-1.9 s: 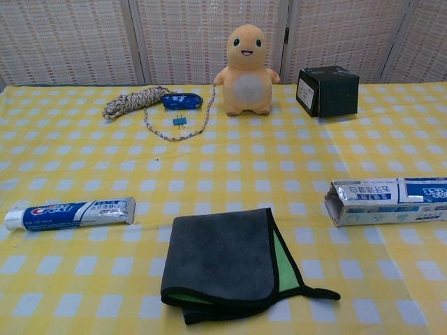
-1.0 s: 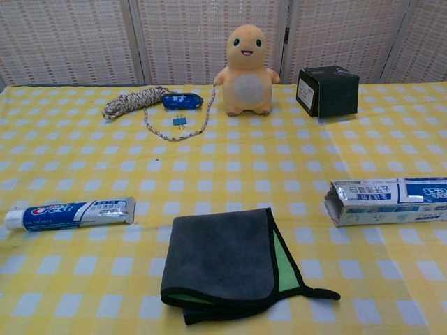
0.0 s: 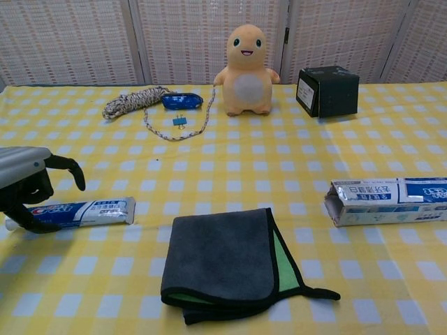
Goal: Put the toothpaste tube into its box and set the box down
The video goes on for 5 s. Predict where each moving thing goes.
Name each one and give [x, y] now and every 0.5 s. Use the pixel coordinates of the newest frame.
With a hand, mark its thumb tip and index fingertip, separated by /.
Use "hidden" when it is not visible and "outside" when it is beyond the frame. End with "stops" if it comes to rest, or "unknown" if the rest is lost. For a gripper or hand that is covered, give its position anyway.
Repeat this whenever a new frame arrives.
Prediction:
blue and white toothpaste tube: [71, 214] [71, 214] [71, 215] [76, 213] [83, 205] [87, 191] [85, 180] [76, 176] [70, 174] [67, 161] [61, 103]
cardboard toothpaste box: [400, 201] [400, 201] [400, 201] [400, 201] [400, 201] [400, 201] [400, 201] [400, 201] [399, 202] [395, 196] [367, 161]
left robot hand: [61, 228]/[83, 190] [81, 231]/[99, 196] [93, 232]/[105, 201] [102, 223]/[105, 195] [104, 208]/[102, 178] [95, 191]/[95, 158] [84, 179]/[86, 146] [76, 175]/[78, 142] [70, 172]/[72, 140] [66, 157]/[68, 125] [57, 93]/[57, 57]
right robot hand: outside outside outside outside outside outside [441, 208]/[415, 162] [425, 217]/[398, 179] [415, 218]/[394, 181] [409, 213]/[391, 175] [381, 185]/[368, 140]

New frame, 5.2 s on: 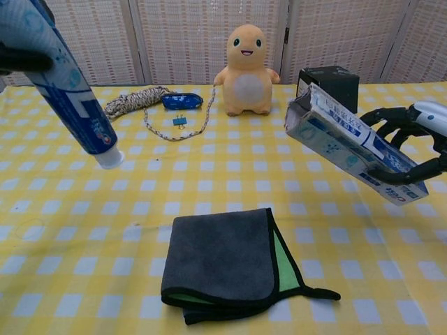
blue and white toothpaste tube: [58, 75] [112, 9] [130, 1] [165, 0] [179, 0] [183, 0] [184, 0] hidden hidden hidden hidden
cardboard toothpaste box: [355, 145] [306, 137] [268, 133] [239, 141] [227, 136] [223, 116] [224, 109] [231, 125] [272, 129] [342, 150] [367, 183]
left robot hand: [52, 63]/[52, 25] outside outside outside outside outside outside [131, 3]/[154, 0] outside [35, 128]/[67, 28] [0, 158]/[21, 73]
right robot hand: [367, 172]/[358, 124] [321, 172]/[317, 119] [282, 172]/[285, 119] [255, 182]/[259, 128] [243, 179]/[249, 125] [238, 166]/[248, 110] [242, 157]/[249, 100] [251, 161]/[250, 105] [290, 160]/[284, 106] [354, 170]/[339, 121] [373, 197]/[350, 151]

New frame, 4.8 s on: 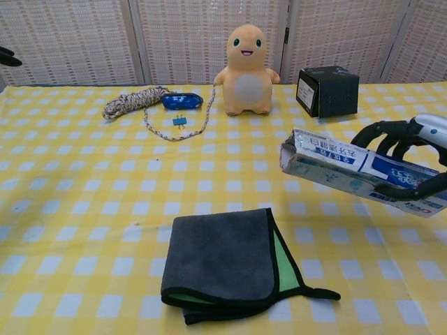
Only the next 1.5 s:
cardboard toothpaste box: [366, 174] [367, 193] [364, 212] [364, 212]
left robot hand: [0, 154]/[22, 64] [0, 164]/[20, 83] [0, 167]/[14, 86] outside
right robot hand: [374, 188]/[351, 145] [372, 206]/[349, 158] [395, 206]/[361, 137] [446, 171]/[411, 103]

